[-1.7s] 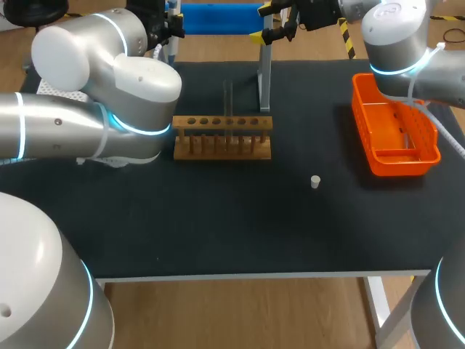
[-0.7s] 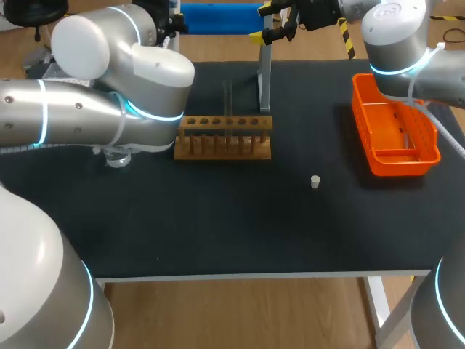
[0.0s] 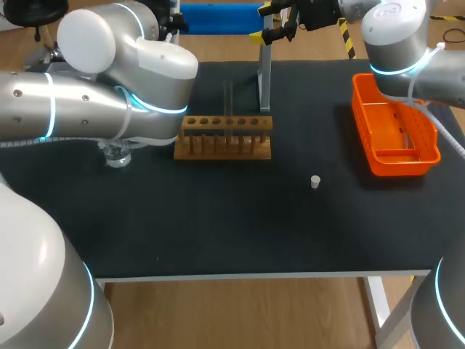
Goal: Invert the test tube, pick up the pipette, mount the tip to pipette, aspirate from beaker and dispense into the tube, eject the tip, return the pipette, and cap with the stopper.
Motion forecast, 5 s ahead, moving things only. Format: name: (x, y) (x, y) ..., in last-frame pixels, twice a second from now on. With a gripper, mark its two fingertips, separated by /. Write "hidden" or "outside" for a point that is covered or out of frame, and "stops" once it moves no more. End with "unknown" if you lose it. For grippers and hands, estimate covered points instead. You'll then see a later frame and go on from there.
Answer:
robot's left gripper: (171, 15)/(179, 16) (171, 15)/(180, 16) (171, 14)/(180, 15) (170, 16)/(179, 18) (168, 15)/(186, 18) (165, 13)/(199, 18) (187, 26)/(221, 36) (206, 45)/(231, 67) (219, 57)/(232, 83) (227, 67)/(233, 93) (237, 81)/(243, 106)

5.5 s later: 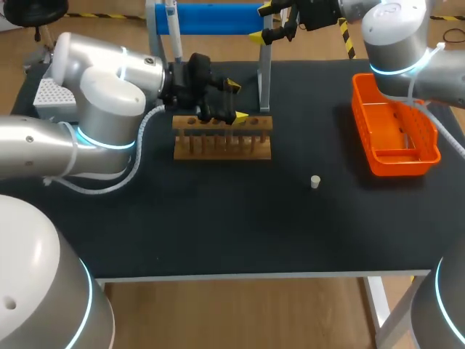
robot's right gripper: (249, 38)/(256, 15) (249, 38)/(256, 15) (249, 38)/(256, 15) (249, 38)/(256, 15) (249, 38)/(256, 15) (249, 41)/(255, 18) (291, 81)/(297, 57) (328, 127)/(336, 100) (332, 159)/(344, 131) (329, 177)/(340, 151) (319, 181)/(329, 155)

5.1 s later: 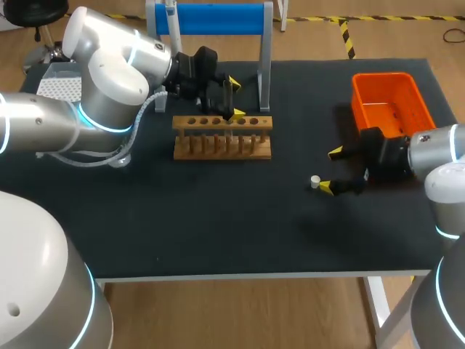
robot's right gripper: (318, 184)/(327, 158) (312, 190)/(321, 164) (310, 192)/(320, 166) (309, 189)/(316, 172) (308, 189)/(314, 174) (308, 187)/(313, 175) (308, 187)/(313, 175) (308, 187)/(312, 176) stops

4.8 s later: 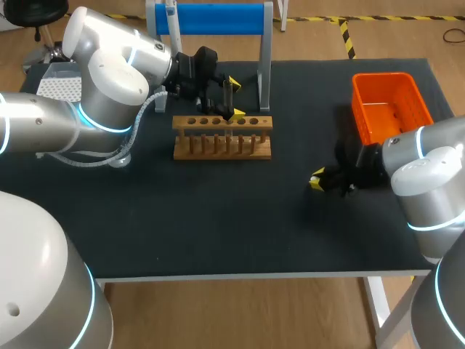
small white stopper: (315, 181) (314, 177) (310, 149) (302, 113) (289, 87) (271, 76) (254, 71) (240, 70) (234, 71) (231, 73) (229, 75)
robot's right gripper: (309, 184)/(312, 180) (309, 181)/(311, 176) (305, 153)/(307, 148) (299, 112)/(300, 107) (284, 90)/(284, 84) (266, 81)/(266, 75) (250, 75)/(250, 70) (236, 73)/(236, 68) (230, 75)/(230, 70) (227, 76)/(226, 72) (224, 80)/(224, 75)

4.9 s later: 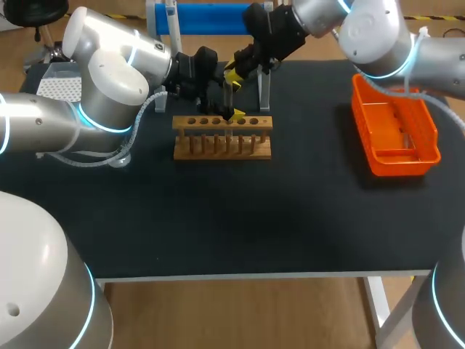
robot's right gripper: (224, 79)/(224, 74) (224, 83)/(224, 78) (223, 80)/(223, 75) (224, 82)/(223, 77) (224, 83)/(224, 78) (224, 80)/(224, 75) (224, 79)/(224, 74) (224, 82)/(224, 77) (225, 87)/(225, 82) (235, 92)/(235, 69) (246, 79)/(245, 68)

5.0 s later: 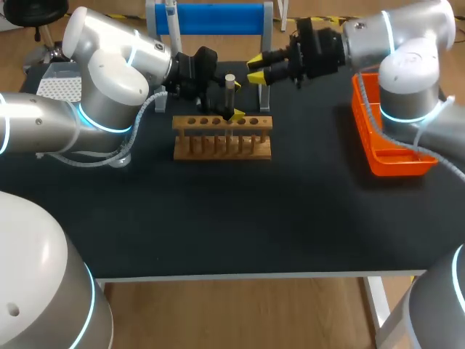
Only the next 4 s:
robot's right gripper: (246, 79)/(245, 68) (242, 67)/(242, 67) (232, 69)/(232, 68) (228, 73)/(228, 72) (226, 74)/(226, 74) (224, 77)/(224, 77) (226, 76)/(226, 76) (237, 66)/(236, 53) (282, 99)/(282, 72)

